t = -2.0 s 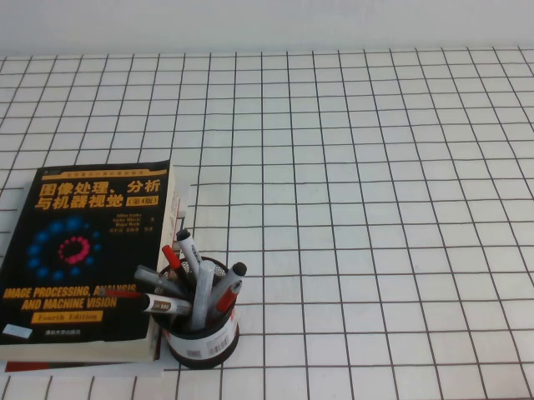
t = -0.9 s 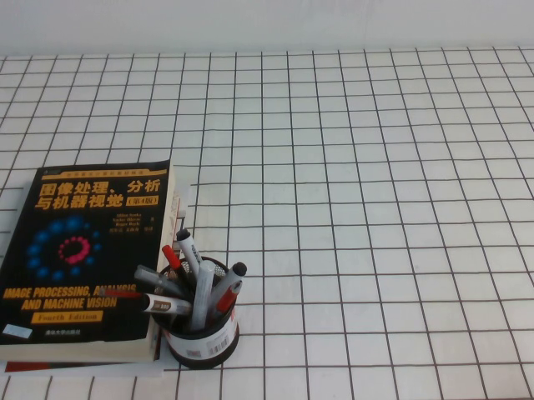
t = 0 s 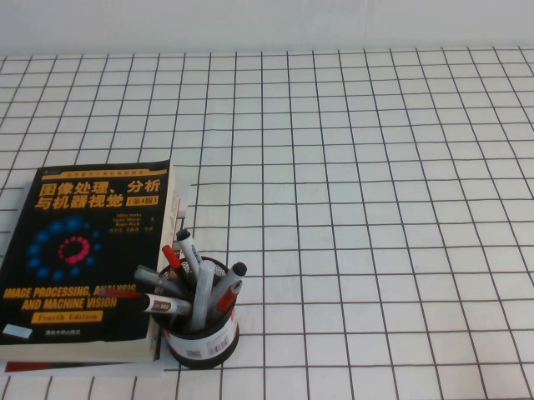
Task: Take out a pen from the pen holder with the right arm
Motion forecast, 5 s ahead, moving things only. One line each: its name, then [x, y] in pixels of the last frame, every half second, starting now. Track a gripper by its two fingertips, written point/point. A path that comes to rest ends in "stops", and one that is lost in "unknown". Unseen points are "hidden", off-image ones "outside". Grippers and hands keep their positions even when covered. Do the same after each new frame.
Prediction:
black robot gripper: outside outside outside outside [393, 243]/[402, 229] [280, 276]/[304, 258] [243, 304]/[277, 279] [221, 306]/[249, 285] [213, 302]/[238, 286] [216, 295]/[236, 284] [221, 290]/[235, 281]

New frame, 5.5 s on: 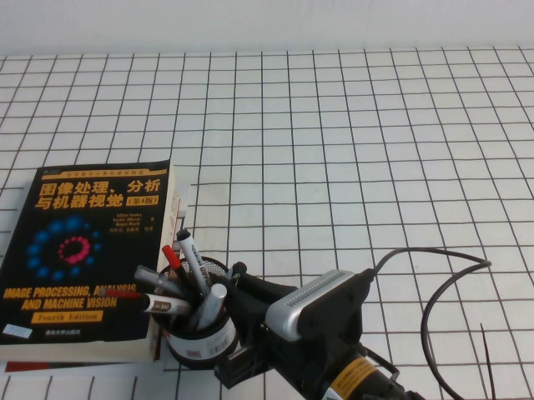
red pen: [217, 306] [224, 280] [238, 223] [286, 216] [294, 228] [270, 226] [264, 226] [253, 232] stops
black robot gripper: [225, 285]/[234, 279] [227, 252]/[242, 244] [237, 180]/[255, 170] [275, 161]/[291, 151] [283, 184]/[296, 178] [264, 188]/[276, 186] [260, 186]/[274, 185] [277, 177]/[298, 177] [354, 198]/[370, 194] [423, 241]/[434, 234] [481, 317]/[487, 308]

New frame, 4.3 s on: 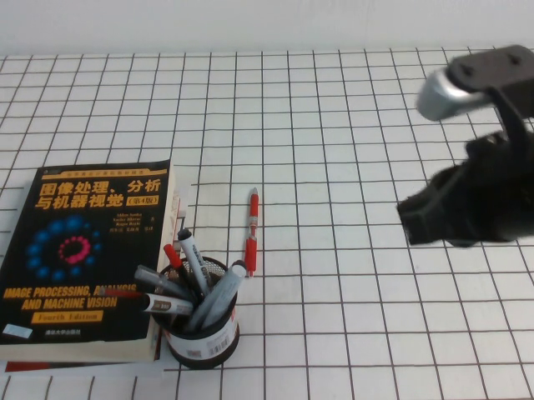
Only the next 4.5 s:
black robot gripper: [400, 210]/[413, 204] [458, 287]/[466, 278] outside outside outside outside outside outside outside outside

